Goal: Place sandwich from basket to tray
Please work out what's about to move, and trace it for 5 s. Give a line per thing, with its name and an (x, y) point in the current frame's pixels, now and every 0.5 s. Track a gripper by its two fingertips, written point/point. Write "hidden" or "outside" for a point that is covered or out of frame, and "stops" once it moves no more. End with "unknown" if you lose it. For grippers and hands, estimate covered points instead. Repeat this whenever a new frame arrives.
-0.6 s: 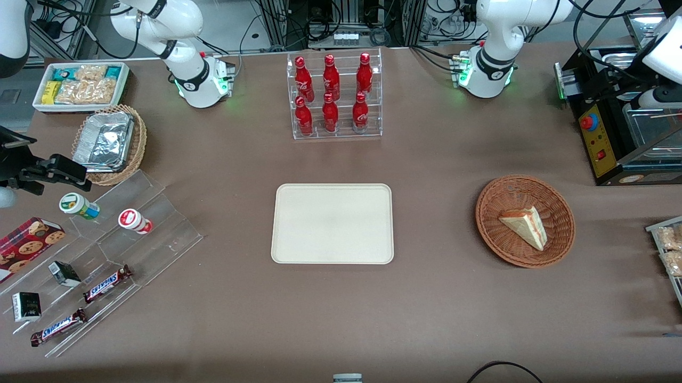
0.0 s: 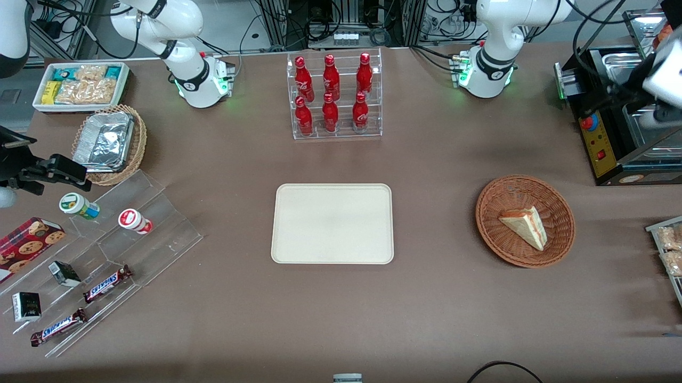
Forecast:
triangular sandwich: (525, 227) (525, 227) (525, 227) (525, 227) (525, 227) (525, 227) (525, 223) (501, 215) (451, 212) (397, 215) (365, 218)
gripper: (583, 116)/(625, 110) (566, 183)/(594, 162) (547, 214)/(565, 189) (531, 225)/(547, 202) (525, 224)/(540, 202) (519, 225)/(530, 206) (515, 222)/(520, 214) (506, 193)/(511, 190) (432, 185)/(437, 183) (370, 196)/(374, 195) (363, 203)/(367, 202)

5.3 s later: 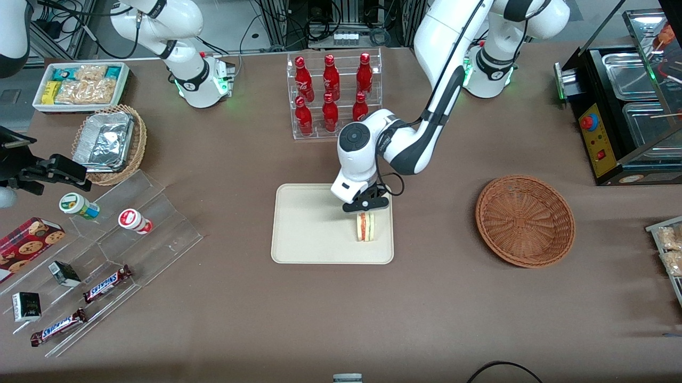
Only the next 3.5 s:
gripper: (364, 205)/(368, 204) (357, 207)/(373, 204) (379, 187)/(411, 177) (443, 170)/(480, 157) (531, 148)/(571, 139) (557, 137)/(595, 129) (588, 135)/(627, 126) (570, 145)/(610, 136)

